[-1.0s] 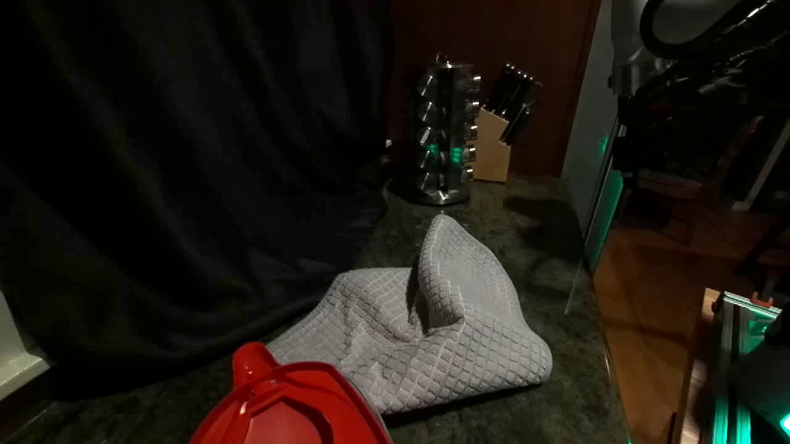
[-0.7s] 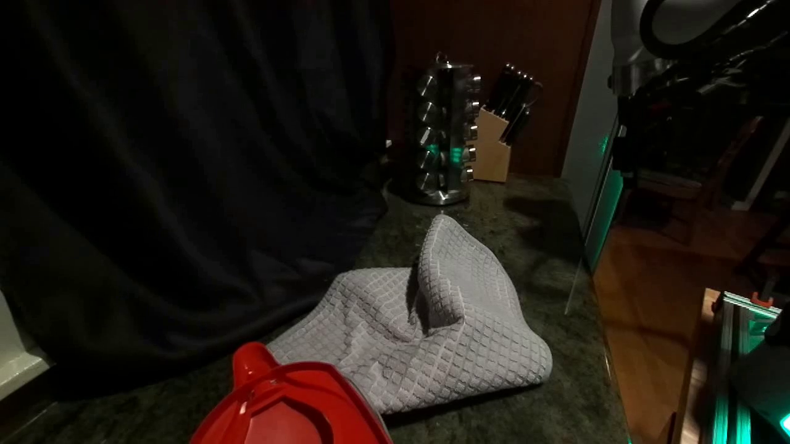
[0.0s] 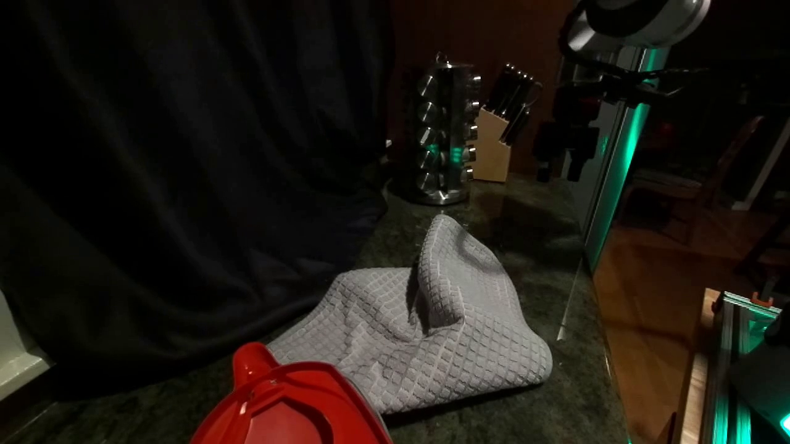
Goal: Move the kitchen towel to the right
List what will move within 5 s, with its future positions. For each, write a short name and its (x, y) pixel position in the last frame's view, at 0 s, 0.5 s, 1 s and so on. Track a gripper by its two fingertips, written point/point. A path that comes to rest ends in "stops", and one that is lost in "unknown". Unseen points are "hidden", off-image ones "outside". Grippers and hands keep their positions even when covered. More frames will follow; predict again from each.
gray quilted kitchen towel: (422, 329) (422, 329) (422, 329) (422, 329) (422, 329) (422, 329) (419, 323) (420, 295) (451, 285) (464, 259) (468, 252)
gripper: (571, 181)/(544, 182) (508, 190)/(480, 179) (482, 208)/(455, 198) (461, 218)/(442, 213) (455, 219)/(440, 214) (448, 221)/(432, 215) (433, 215)/(432, 214) (450, 160)/(450, 160) (490, 182)/(490, 183) (487, 173)/(487, 174) (502, 183)/(503, 184)

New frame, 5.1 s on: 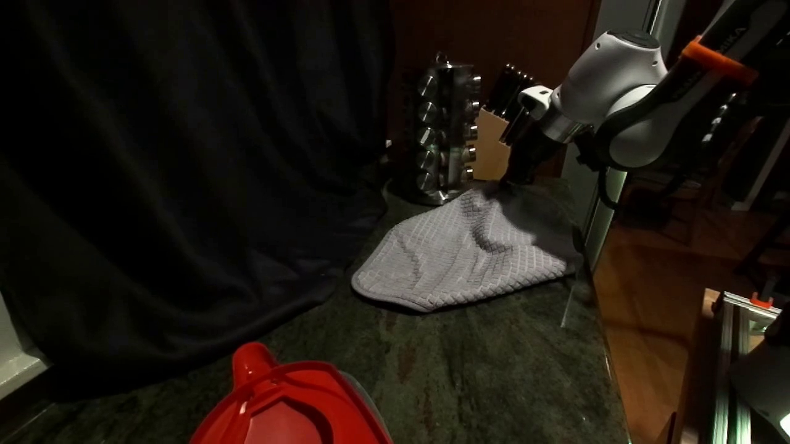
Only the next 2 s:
gripper: (501, 185)/(501, 186) (497, 190)/(497, 197) (504, 187)/(508, 212) (527, 176)/(527, 205) (550, 167)/(548, 190)

